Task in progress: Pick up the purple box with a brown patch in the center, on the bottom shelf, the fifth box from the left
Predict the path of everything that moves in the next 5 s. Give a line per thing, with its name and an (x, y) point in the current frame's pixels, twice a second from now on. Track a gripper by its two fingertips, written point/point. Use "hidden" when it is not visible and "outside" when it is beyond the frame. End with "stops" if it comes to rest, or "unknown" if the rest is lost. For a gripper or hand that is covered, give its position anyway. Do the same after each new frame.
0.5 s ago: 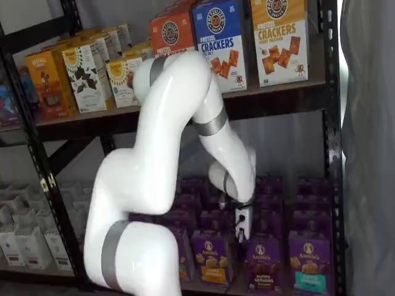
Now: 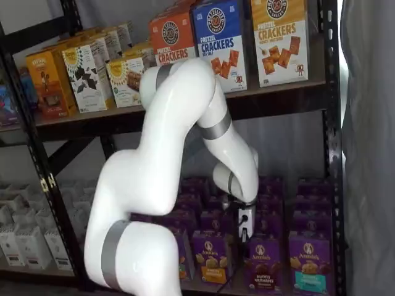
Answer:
gripper: (245, 254)/(248, 233) (247, 251)/(250, 230) (248, 251)/(250, 230) (246, 246)/(249, 226) (249, 250)/(251, 230) (251, 255)/(253, 235) (252, 255)/(254, 234) (253, 256)/(255, 236) (254, 257)/(257, 236) (256, 255)/(257, 238) (256, 254)/(257, 239)

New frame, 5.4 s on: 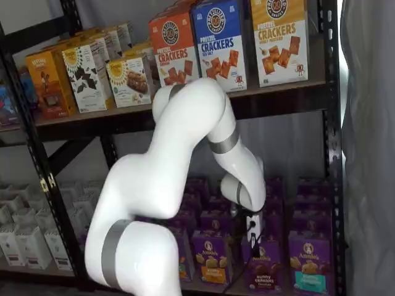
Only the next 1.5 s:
purple Bunny Grahams box with brown patch: (262, 264) (262, 265) (258, 266) (249, 268)
gripper: (255, 253)/(256, 242) (255, 253)/(255, 245) (252, 253)/(253, 246) (242, 255)/(243, 248)

